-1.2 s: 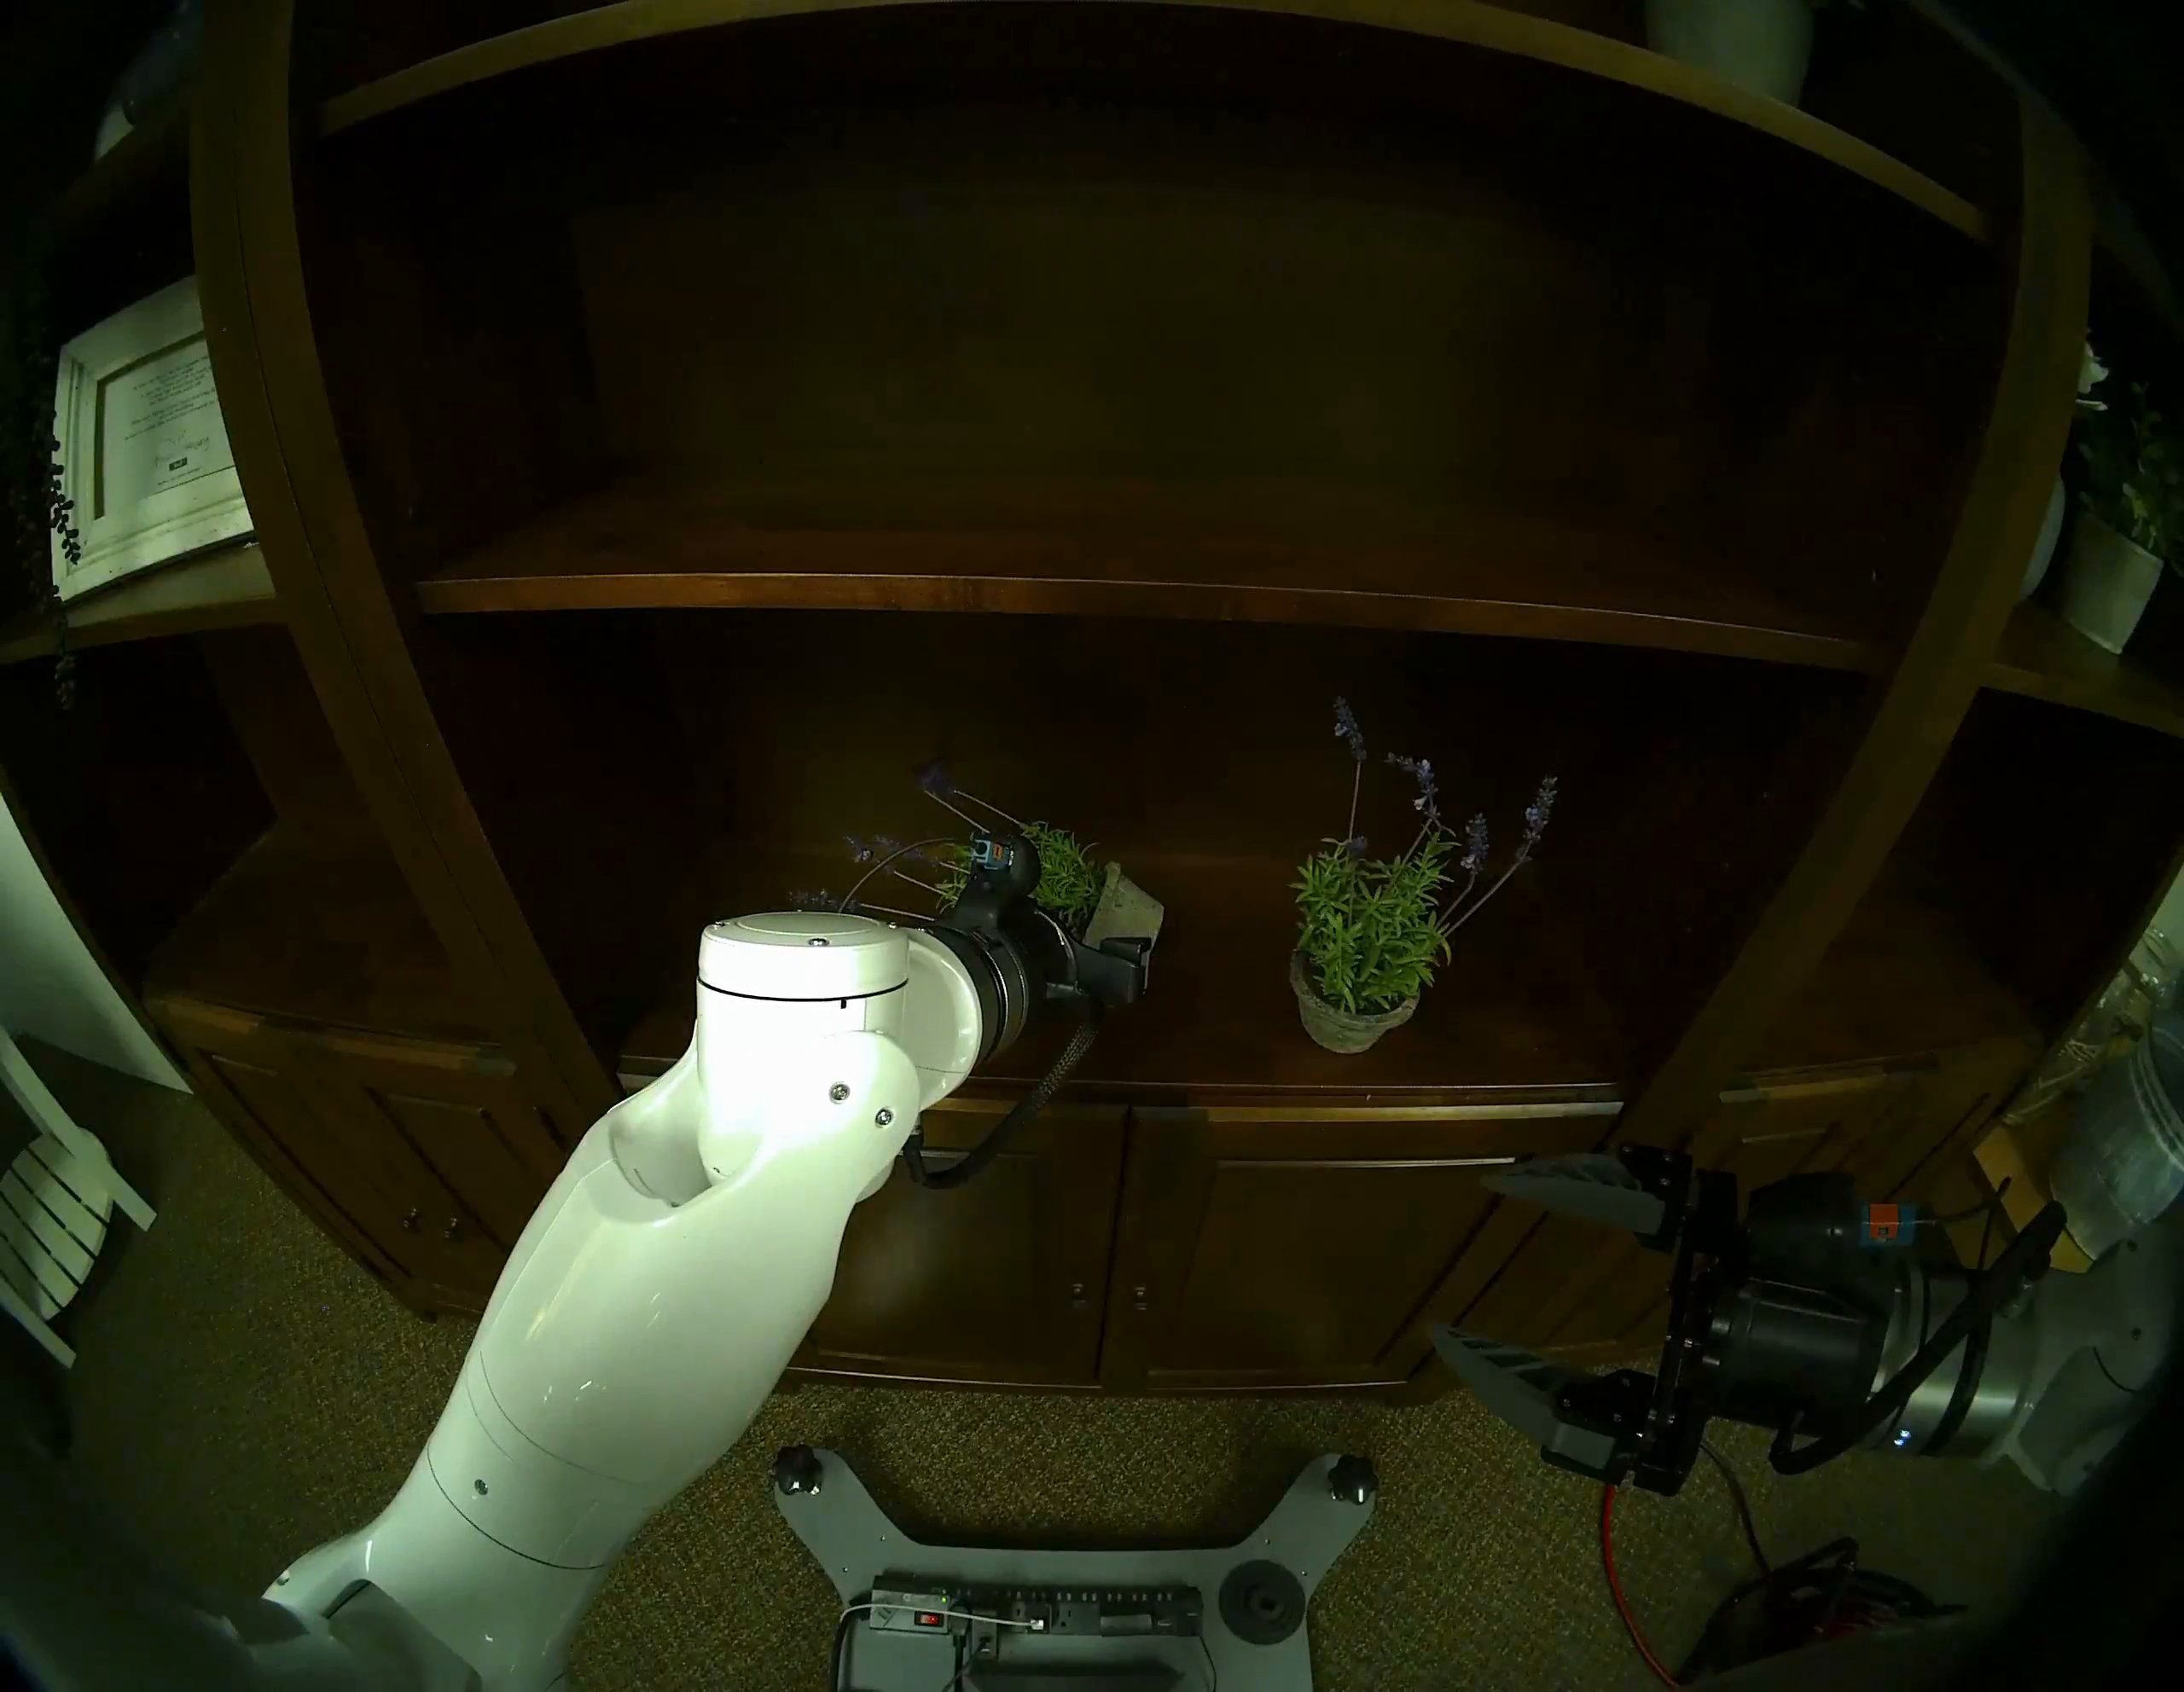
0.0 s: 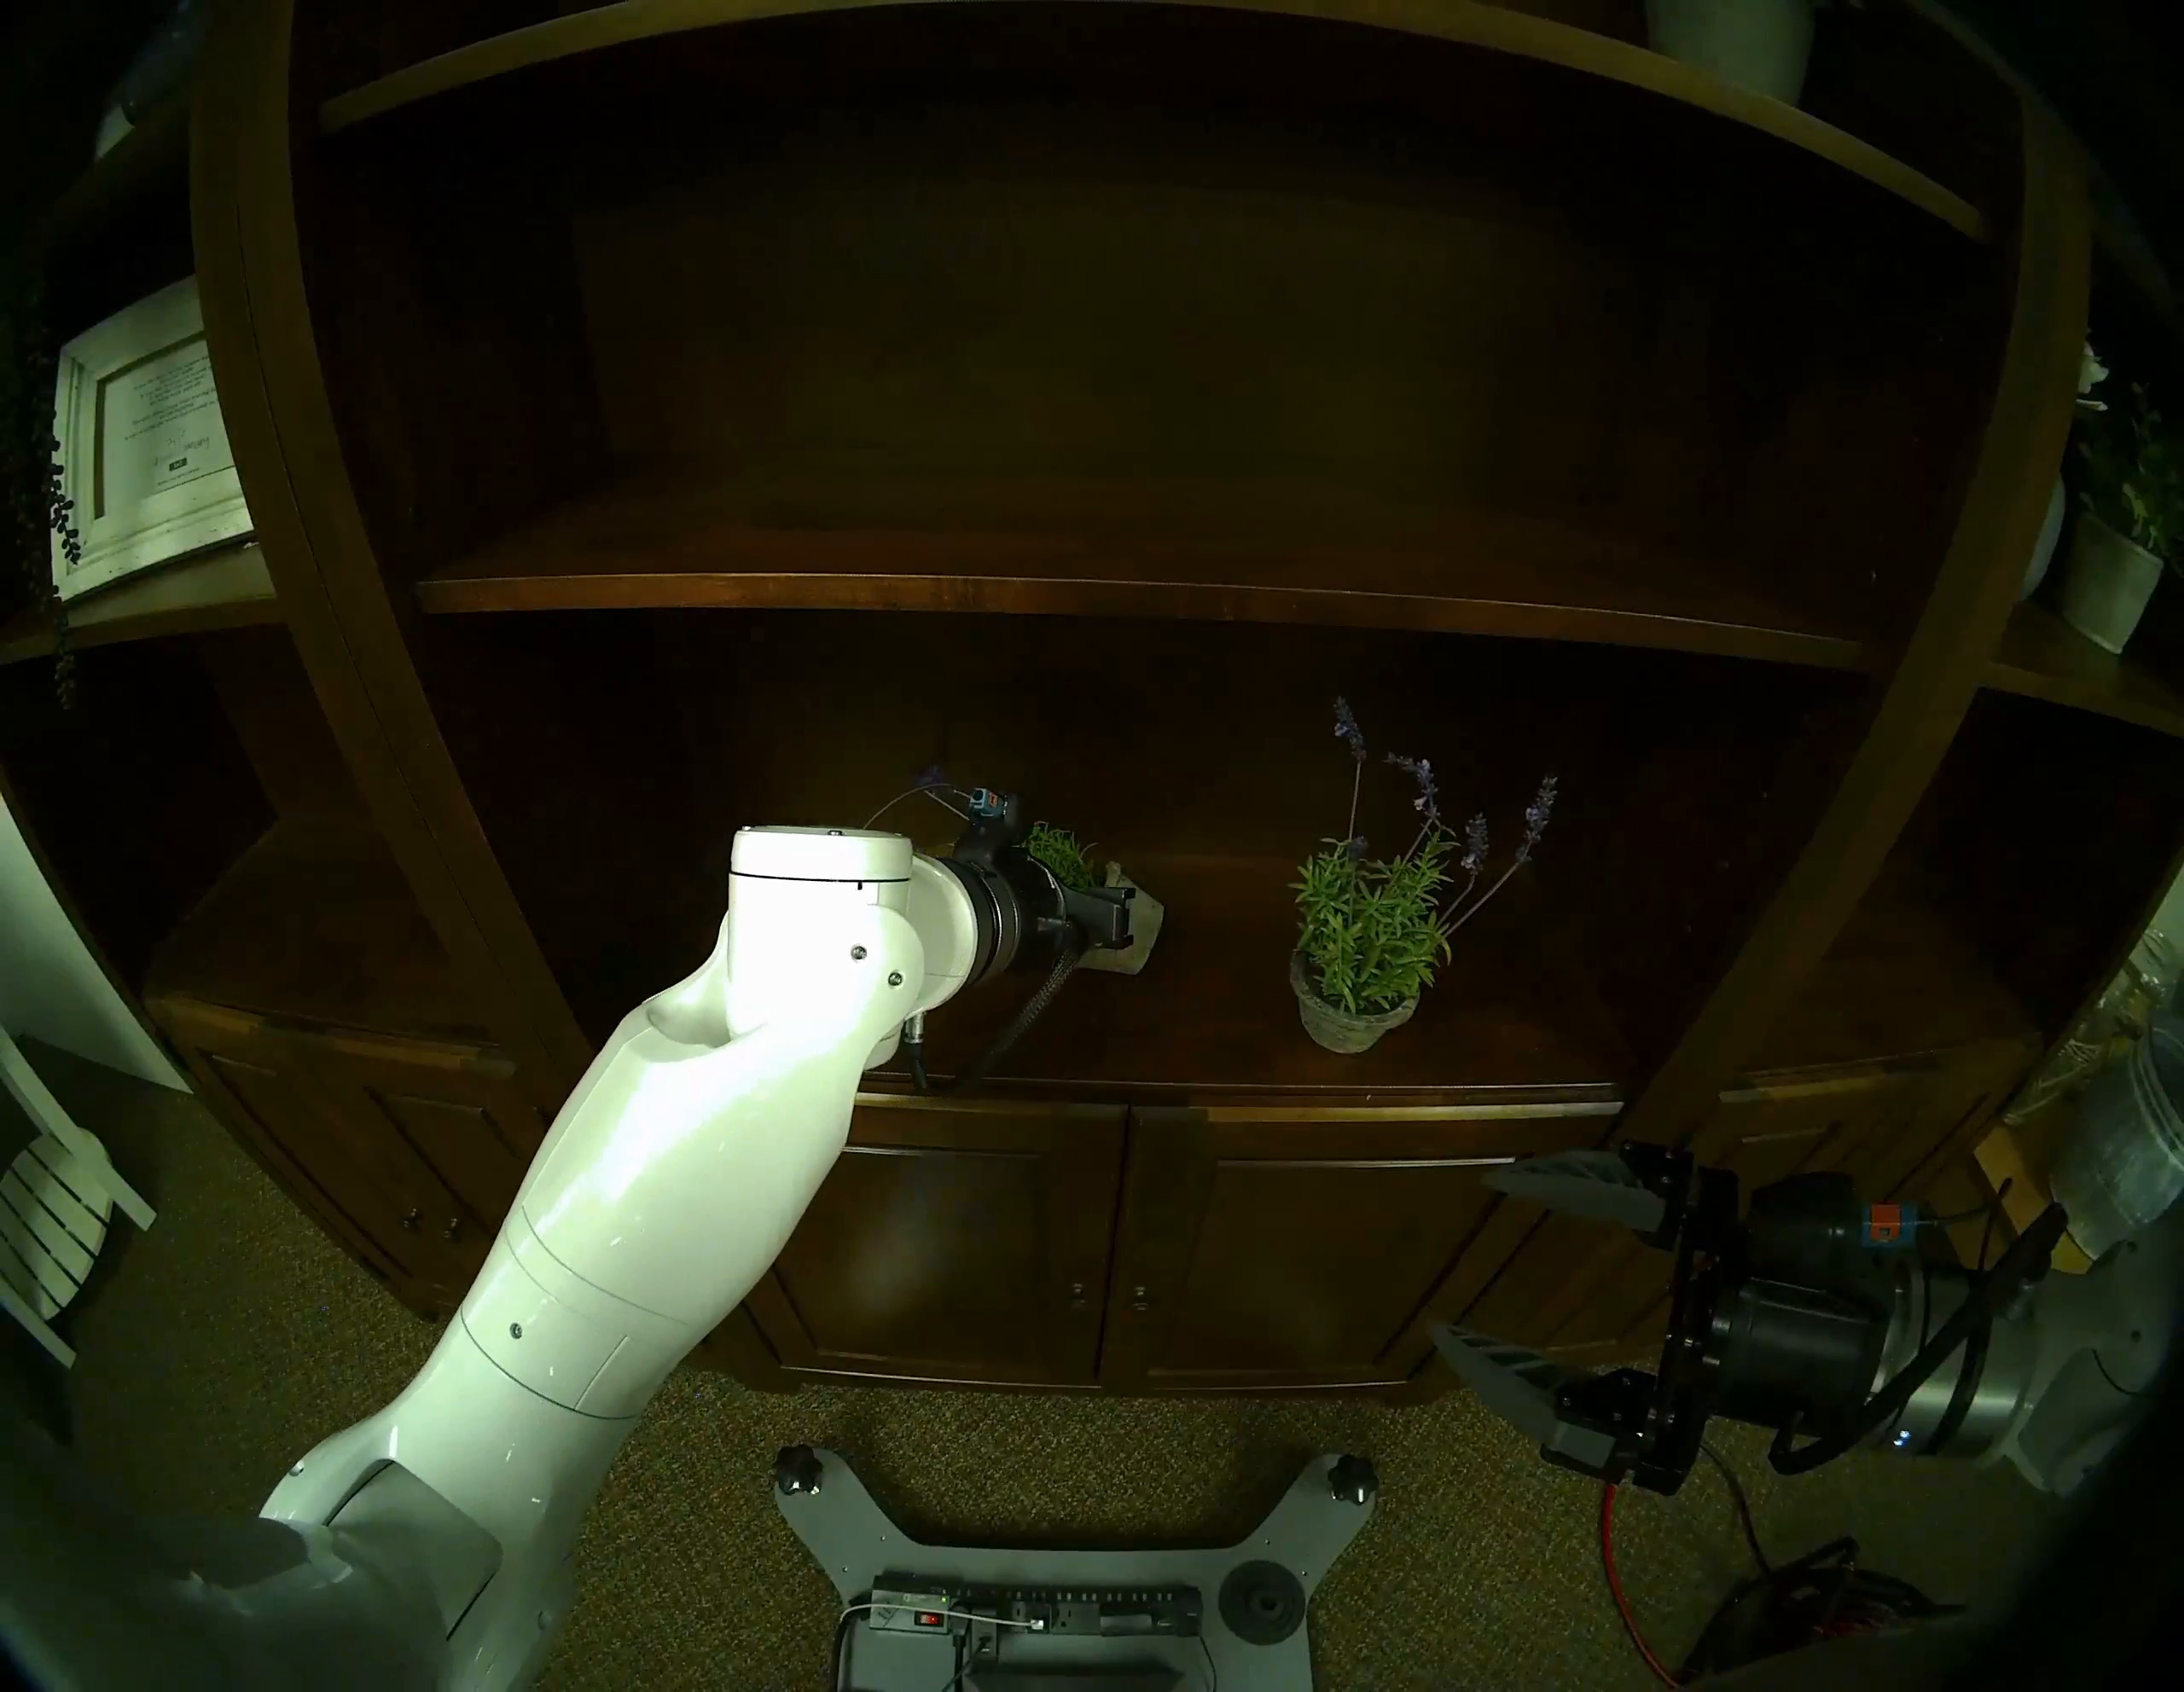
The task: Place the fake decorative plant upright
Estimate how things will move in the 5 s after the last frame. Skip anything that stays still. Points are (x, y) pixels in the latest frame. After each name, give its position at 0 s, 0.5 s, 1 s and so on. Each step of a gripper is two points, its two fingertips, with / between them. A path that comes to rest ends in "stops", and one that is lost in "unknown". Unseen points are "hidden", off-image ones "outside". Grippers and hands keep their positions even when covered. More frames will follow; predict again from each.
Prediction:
potted artificial lavender plant: (1031, 890) (1031, 890) (1031, 890) (1031, 890) (1036, 890) (1043, 890) (1025, 888) (1002, 886) (986, 884) (1017, 860) (1089, 866)
robot's left gripper: (1007, 897)/(1107, 905) (1030, 918)/(1125, 926) (1052, 916)/(1146, 924) (1067, 900)/(1160, 907) (1101, 913)/(1161, 920) (1119, 918)/(1158, 924) (1112, 914)/(1117, 915) (1055, 884)/(1059, 885) (1067, 889)/(1071, 891) (1093, 915)/(1095, 917) (1117, 985)/(1120, 988)

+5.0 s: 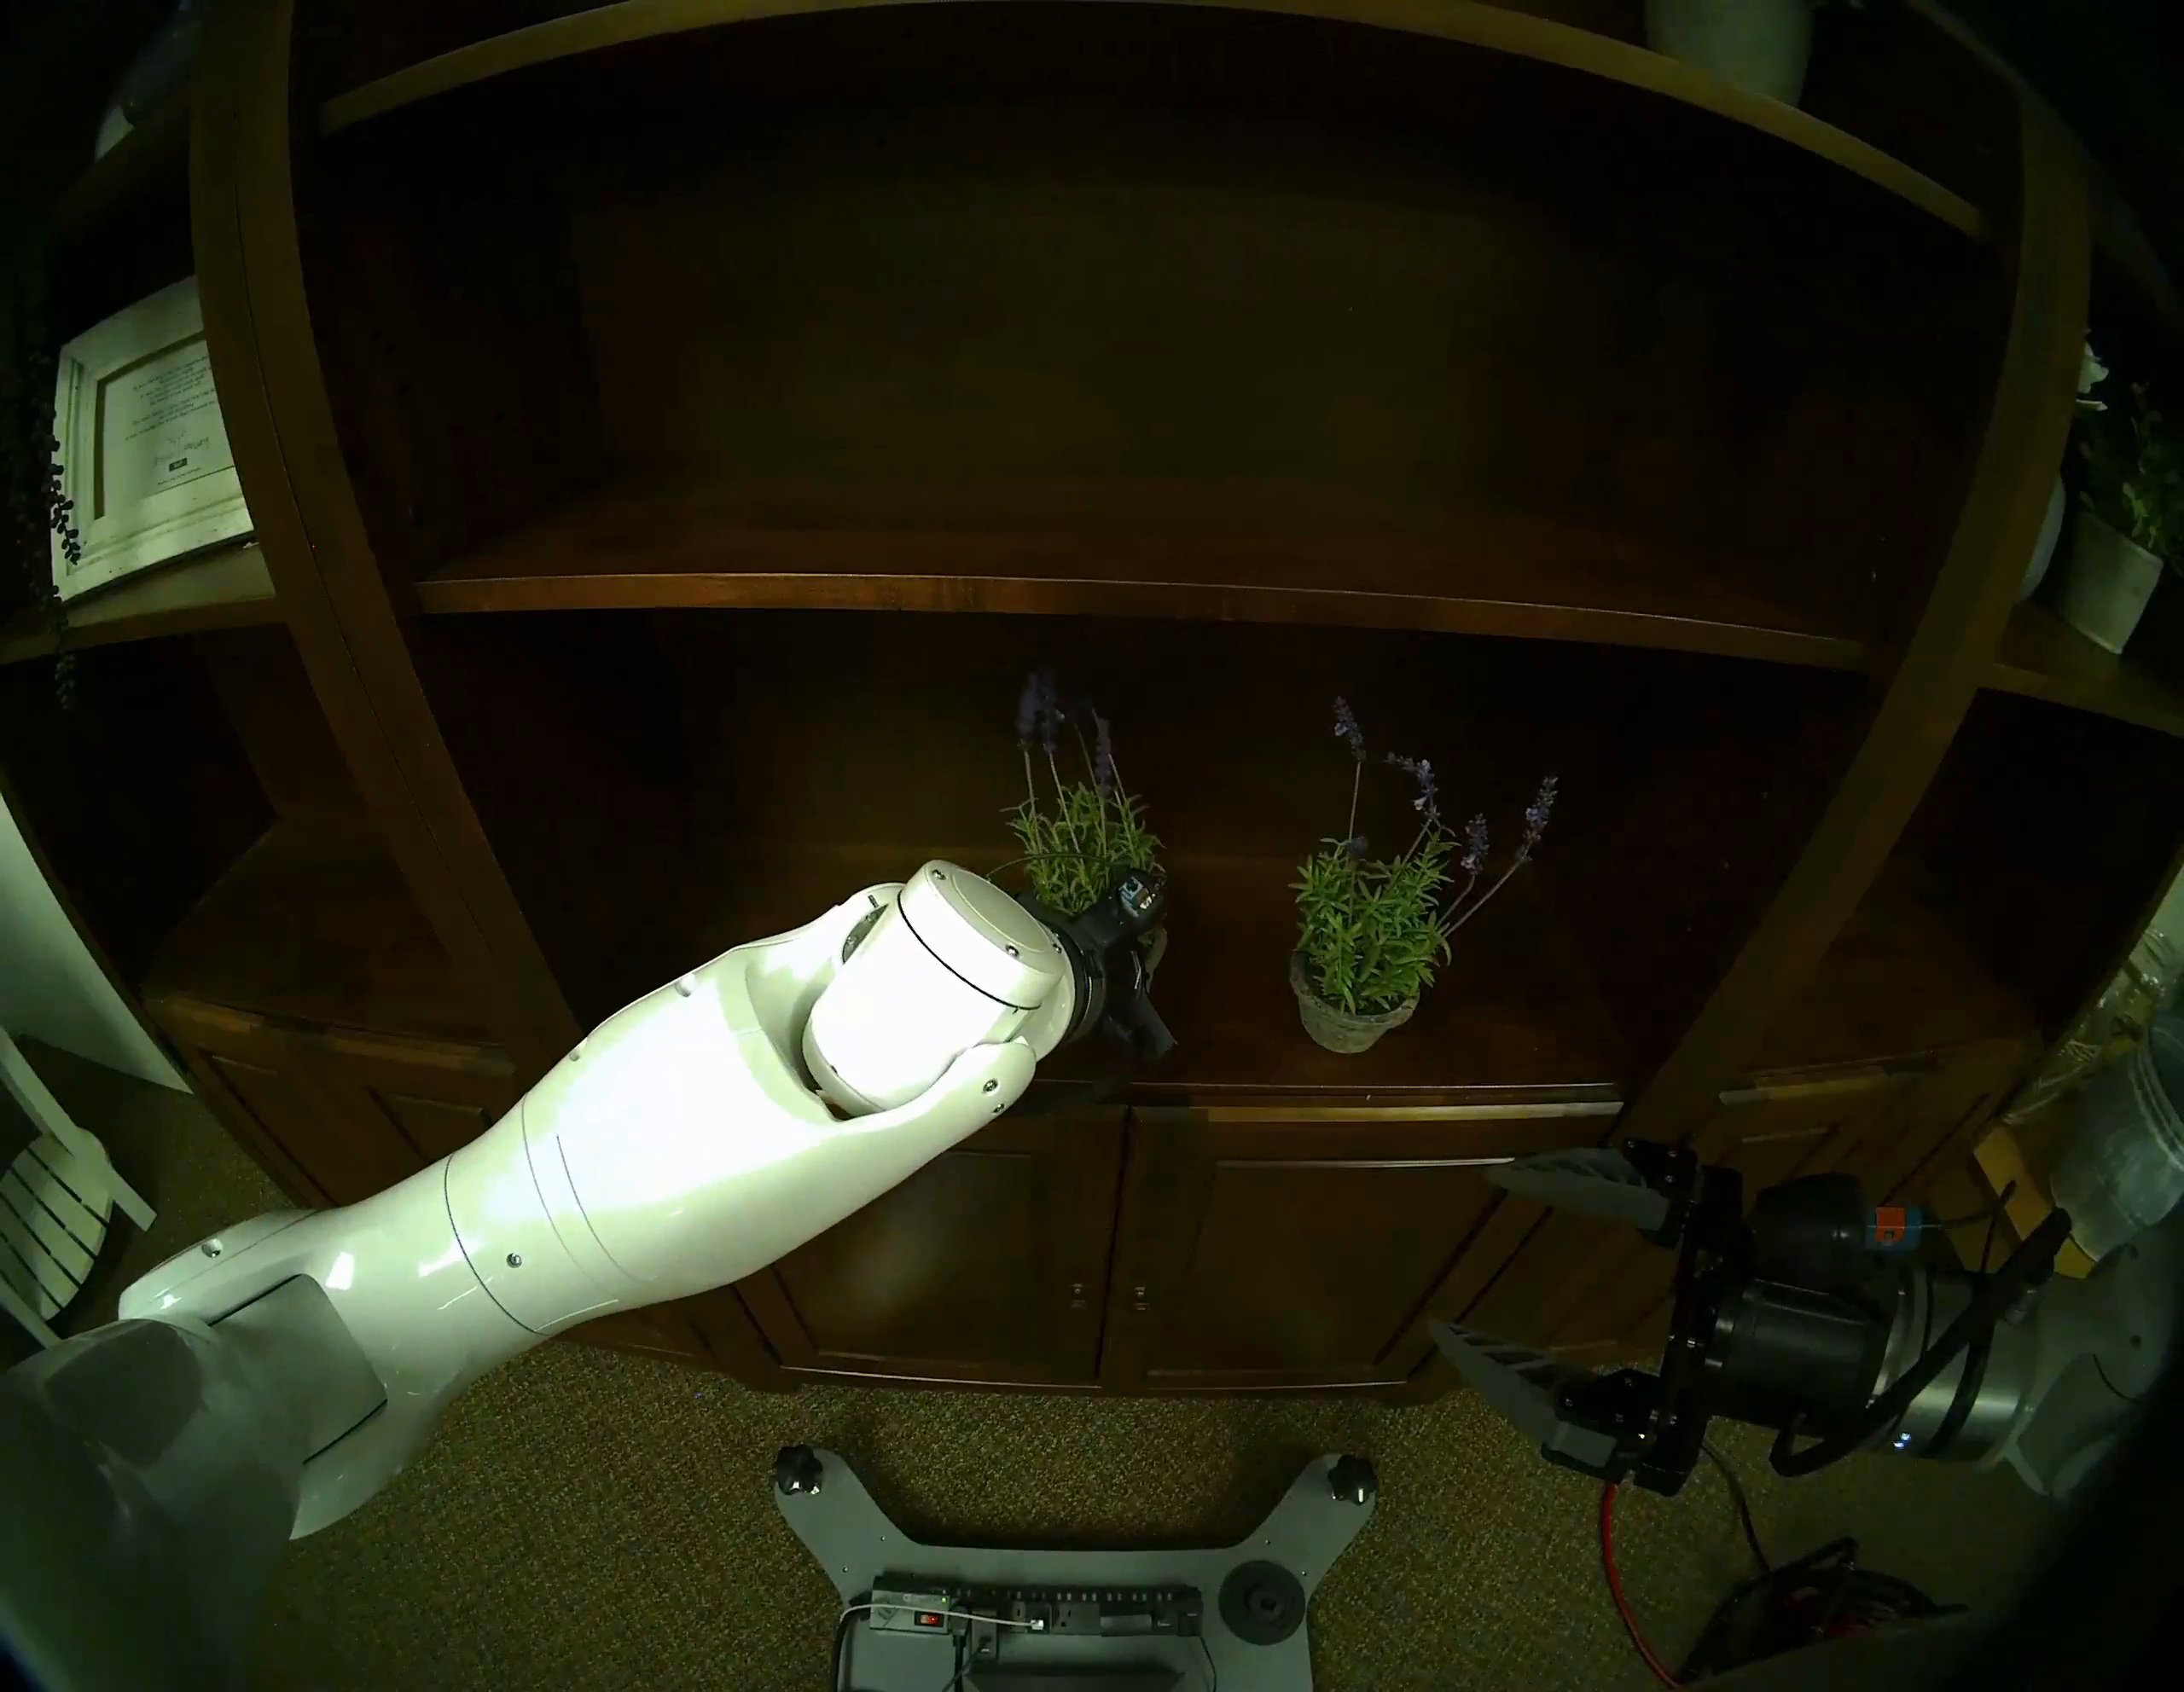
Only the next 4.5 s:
robot's left gripper: (1117, 985)/(1120, 988) (1090, 994)/(1093, 997) (1065, 983)/(1068, 985) (1060, 975)/(1063, 978) (1051, 963)/(1070, 979) (1026, 938)/(1087, 982) (1006, 925)/(1082, 978) (973, 998)/(1055, 1069) (934, 1068)/(1014, 1157) (842, 1048)/(922, 1131)

